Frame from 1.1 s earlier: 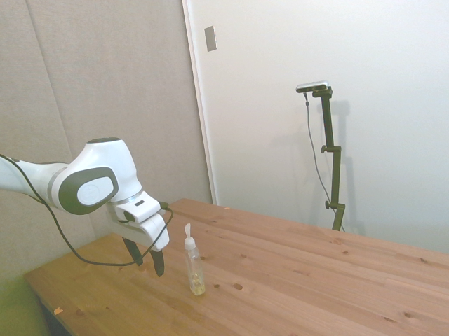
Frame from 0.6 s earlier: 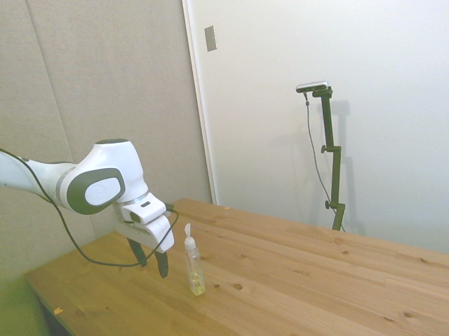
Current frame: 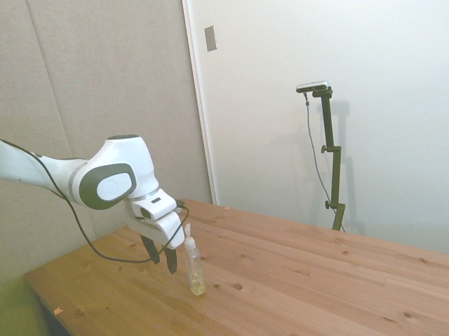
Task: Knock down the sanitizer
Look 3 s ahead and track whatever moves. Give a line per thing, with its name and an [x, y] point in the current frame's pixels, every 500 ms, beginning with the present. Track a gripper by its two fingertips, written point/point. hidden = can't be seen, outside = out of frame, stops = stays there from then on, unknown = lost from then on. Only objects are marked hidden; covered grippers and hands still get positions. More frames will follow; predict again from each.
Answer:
clear sanitizer pump bottle: [194, 265] [194, 265] [195, 264] [205, 265] [234, 270] stops
gripper: [174, 268]/[158, 259] [176, 267]/[166, 261] [176, 263]/[174, 263] [192, 257]/[192, 257] [216, 247]/[216, 247] [226, 243]/[226, 243] [213, 247]/[213, 247]

